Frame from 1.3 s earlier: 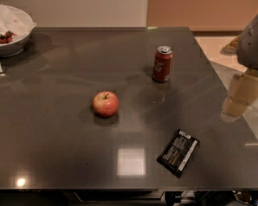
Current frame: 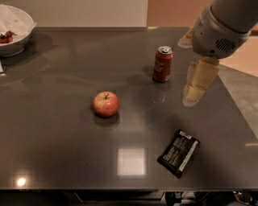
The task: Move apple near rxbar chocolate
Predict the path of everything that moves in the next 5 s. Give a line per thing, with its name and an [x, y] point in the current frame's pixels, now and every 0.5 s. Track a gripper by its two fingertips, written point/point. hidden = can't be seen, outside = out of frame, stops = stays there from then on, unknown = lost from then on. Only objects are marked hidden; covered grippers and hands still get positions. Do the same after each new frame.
red apple: [106, 104] [106, 104] [106, 104] [106, 104] [106, 104] [106, 104] [106, 104] [106, 104] [107, 107] [112, 105] [125, 102]
robot gripper with beige fingers: [189, 103]/[181, 44] [171, 100]/[162, 44] [153, 102]/[143, 49] [137, 107]/[126, 56] [128, 113]/[115, 64] [124, 119]/[110, 71] [120, 126]/[105, 78] [115, 127]/[102, 86] [108, 121]/[102, 97] [114, 118]/[106, 94] [128, 115]/[119, 91]

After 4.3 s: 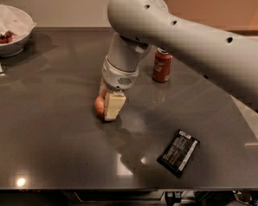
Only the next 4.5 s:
red apple: [108, 105] [121, 103] [135, 105] [149, 109] [163, 113] [164, 116] [165, 119] [166, 121] stops
robot gripper with beige fingers: [109, 119]/[102, 95] [123, 116]/[115, 92] [138, 119]/[128, 93] [153, 123]/[142, 96] [168, 128]/[156, 99] [168, 131]/[157, 102] [169, 135]/[158, 105] [171, 139]/[159, 104] [178, 144]/[160, 95] [182, 148]/[160, 89]

